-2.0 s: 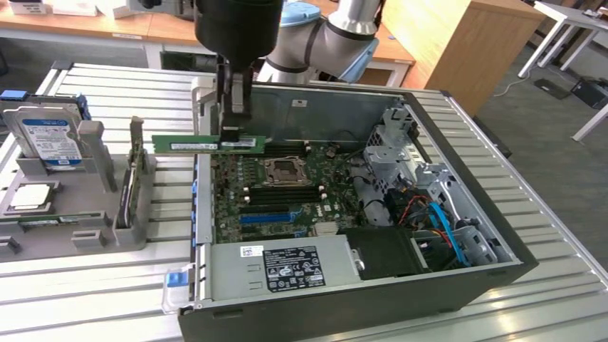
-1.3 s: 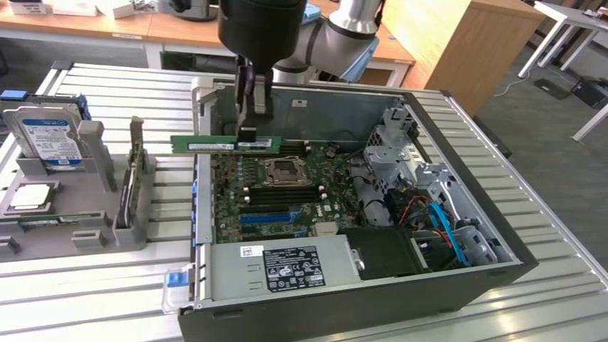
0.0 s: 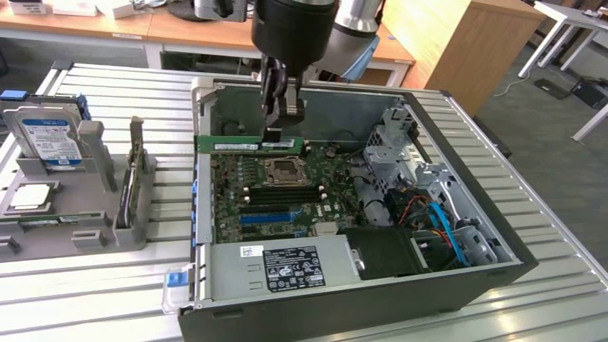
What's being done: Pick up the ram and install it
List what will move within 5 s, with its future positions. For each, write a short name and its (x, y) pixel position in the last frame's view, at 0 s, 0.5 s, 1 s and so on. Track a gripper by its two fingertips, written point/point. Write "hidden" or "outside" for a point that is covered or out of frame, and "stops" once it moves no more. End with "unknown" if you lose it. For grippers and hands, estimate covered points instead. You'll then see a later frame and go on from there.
green RAM stick: (251, 145) (260, 145) (268, 145) (277, 145) (283, 145) (292, 145) (300, 145) (304, 145) stops
black robot gripper: (272, 143)/(273, 138) (281, 143)/(281, 138) (289, 143)/(289, 138) (298, 143)/(299, 138) (304, 143)/(305, 138) (312, 143)/(313, 138) (320, 143)/(321, 138) (324, 143)/(325, 138) stops

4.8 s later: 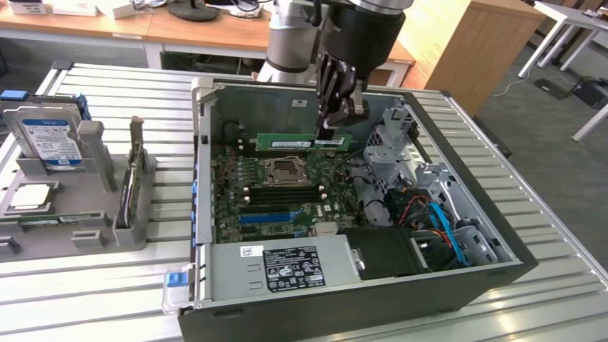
green RAM stick: (304, 143) (303, 140) (303, 138) (303, 135) (303, 133) (303, 131) (303, 129) (303, 128) stops
black robot gripper: (324, 140)/(325, 135) (323, 137)/(324, 133) (323, 135)/(324, 130) (323, 132)/(324, 128) (322, 130)/(323, 125) (322, 128)/(323, 123) (322, 126)/(323, 122) (321, 125)/(322, 120) stops

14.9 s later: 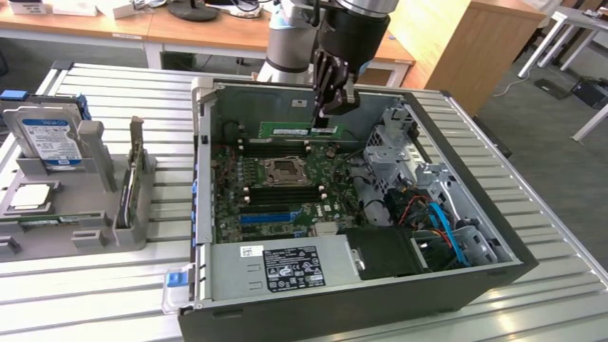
green RAM stick: (300, 130) (300, 130) (300, 131) (299, 133) (299, 138) (298, 142) (296, 146) (296, 150) (295, 155) (295, 159) (293, 167)
black robot gripper: (320, 127)/(321, 123) (320, 127)/(321, 123) (320, 129)/(321, 124) (319, 131)/(320, 126) (318, 136)/(319, 131) (317, 141)/(318, 136) (315, 144)/(316, 140) (314, 149)/(315, 144) (313, 153)/(314, 148) (312, 157)/(313, 152) (309, 165)/(310, 161)

